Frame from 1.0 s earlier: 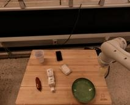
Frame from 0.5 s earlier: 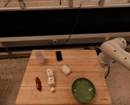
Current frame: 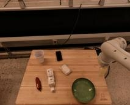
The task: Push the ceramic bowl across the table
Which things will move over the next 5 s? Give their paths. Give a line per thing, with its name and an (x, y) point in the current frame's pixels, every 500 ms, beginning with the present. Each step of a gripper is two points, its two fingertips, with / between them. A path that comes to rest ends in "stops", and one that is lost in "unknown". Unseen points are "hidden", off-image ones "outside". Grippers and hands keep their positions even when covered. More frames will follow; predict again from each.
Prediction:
robot's right gripper: (100, 76)/(96, 61) (100, 76)/(96, 61) (98, 82)/(94, 67) (96, 84)/(93, 70) (93, 81)/(92, 76) (92, 81)/(92, 80) (91, 83)/(91, 82) (90, 86)/(89, 84) (88, 87)/(88, 86) (87, 88)/(86, 86) (86, 87)/(85, 86)

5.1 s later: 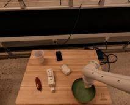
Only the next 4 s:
green ceramic bowl: (83, 90) (84, 90) (84, 89) (84, 88) (85, 87) (85, 86) (85, 83) (84, 79) (84, 76)
robot's right gripper: (86, 87)/(85, 86) (85, 86)/(85, 85) (85, 85)/(84, 84) (84, 84)/(84, 82) (84, 82)/(84, 81) (84, 82)/(83, 80) (83, 77)/(82, 76) (82, 73)/(82, 72) (82, 71)/(81, 69)

